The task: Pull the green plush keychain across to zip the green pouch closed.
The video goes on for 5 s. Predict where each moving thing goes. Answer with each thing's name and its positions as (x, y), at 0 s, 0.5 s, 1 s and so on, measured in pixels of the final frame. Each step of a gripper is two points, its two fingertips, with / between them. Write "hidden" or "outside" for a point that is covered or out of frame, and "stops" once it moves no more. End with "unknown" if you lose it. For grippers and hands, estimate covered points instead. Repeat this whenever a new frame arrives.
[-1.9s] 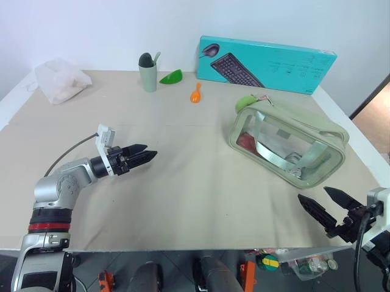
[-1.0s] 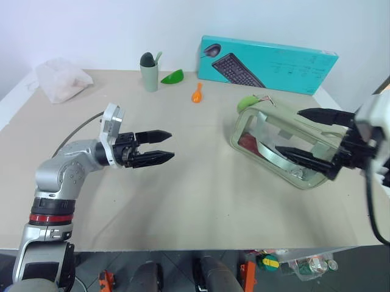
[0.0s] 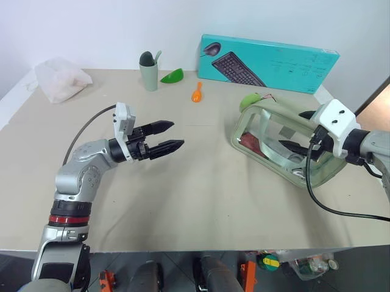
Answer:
green pouch with clear window: (289, 141) (287, 141) (284, 140) (281, 140) (243, 132) (199, 138) (183, 149) (183, 152) stops
green plush keychain: (250, 103) (248, 104) (246, 105) (243, 105) (201, 96) (149, 115) (128, 139) (127, 146) stops
left gripper: (175, 123)/(185, 141) (168, 122)/(179, 139) (160, 121)/(172, 137) (153, 119)/(166, 135) (127, 129)/(139, 140) (99, 137)/(110, 144) (94, 136)/(104, 142) (106, 133)/(115, 140) (105, 138)/(111, 151) (108, 146)/(114, 162) (106, 155)/(114, 167)
right gripper: (298, 114)/(278, 141) (294, 119)/(278, 138) (290, 124)/(278, 135) (286, 127)/(276, 133) (254, 114)/(243, 122) (209, 120)/(202, 129) (191, 130)/(188, 143) (219, 112)/(214, 143) (238, 123)/(230, 152) (239, 135)/(231, 154) (233, 144)/(229, 150)

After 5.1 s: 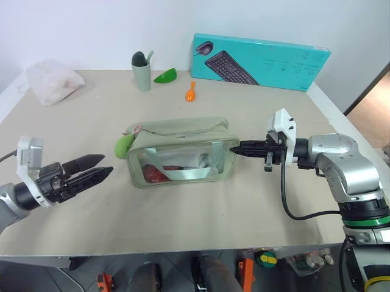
green pouch with clear window: (182, 152) (183, 152) (183, 153) (184, 152) (184, 152) (184, 152) (184, 152) (185, 153) (186, 153) (187, 153) (191, 153)
green plush keychain: (124, 147) (125, 146) (126, 146) (140, 121) (162, 125) (166, 127) (170, 128) (172, 131) (174, 130) (176, 130) (179, 130)
left gripper: (105, 156)/(113, 168) (120, 147)/(128, 160) (126, 148)/(130, 153) (139, 121)/(142, 123) (154, 131)/(158, 135) (142, 141)/(147, 149) (131, 151)/(137, 162) (141, 149)/(146, 156) (144, 150)/(147, 153) (146, 149)/(149, 152) (148, 149)/(152, 151)
right gripper: (232, 145)/(229, 149) (232, 146)/(230, 150) (233, 146)/(230, 150) (233, 146)/(230, 150) (233, 146)/(231, 150) (233, 146)/(231, 150) (233, 147)/(230, 150) (233, 147)/(231, 150) (240, 140)/(231, 153) (253, 77)/(238, 104) (196, 90)/(187, 124)

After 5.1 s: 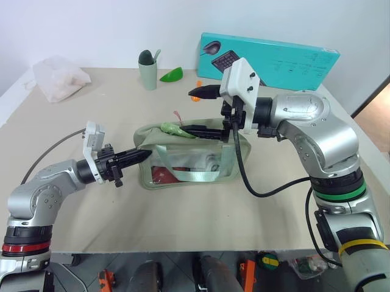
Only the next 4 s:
green pouch with clear window: (191, 153) (191, 153) (191, 153) (191, 153) (193, 152) (200, 153) stops
green plush keychain: (179, 130) (179, 129) (181, 127) (182, 128) (248, 102) (271, 140) (250, 169) (247, 169) hidden
left gripper: (149, 149)/(152, 151) (149, 149)/(152, 151) (149, 149)/(152, 151) (149, 149)/(152, 151) (150, 149)/(153, 151) (155, 151)/(158, 154) (152, 150)/(158, 154) (137, 143)/(145, 148) (122, 137)/(130, 144)
right gripper: (188, 93)/(179, 127) (185, 101)/(178, 135) (184, 111)/(178, 128) (185, 119)/(182, 127) (256, 92)/(252, 97) (275, 131)/(272, 135) (256, 155)/(252, 163) (278, 147)/(270, 160) (300, 150)/(289, 163)

